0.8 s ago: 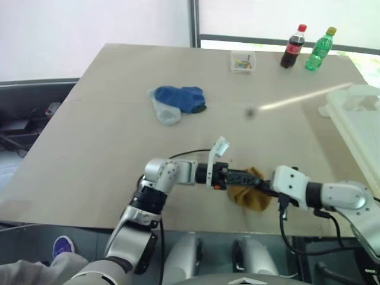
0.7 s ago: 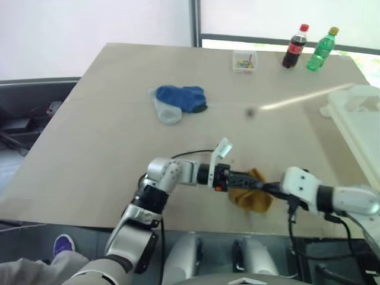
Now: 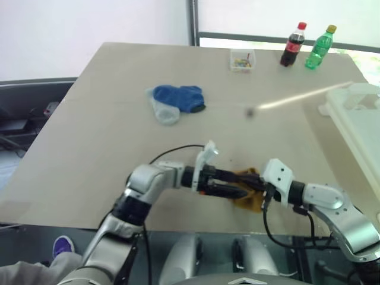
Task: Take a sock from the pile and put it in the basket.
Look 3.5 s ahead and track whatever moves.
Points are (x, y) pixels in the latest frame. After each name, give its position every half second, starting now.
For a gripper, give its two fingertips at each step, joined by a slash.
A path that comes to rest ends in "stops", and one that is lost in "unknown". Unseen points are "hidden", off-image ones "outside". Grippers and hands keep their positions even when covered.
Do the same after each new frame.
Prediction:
mustard yellow sock: (251, 190) (249, 190) (249, 189) (248, 189) (249, 190) (306, 118) (351, 102) (361, 111)
left gripper: (243, 178)/(249, 194) (212, 167)/(217, 192) (208, 167)/(213, 194) (205, 167)/(211, 193) (206, 166)/(211, 193) (216, 144)/(225, 172) (227, 123)/(240, 150) (228, 118)/(242, 144)
right gripper: (239, 176)/(239, 179) (244, 179)/(244, 183) (263, 165)/(253, 181) (254, 171)/(244, 188) (250, 184)/(245, 190) (304, 117)/(302, 116) (350, 104)/(348, 101) (358, 111)/(356, 108)

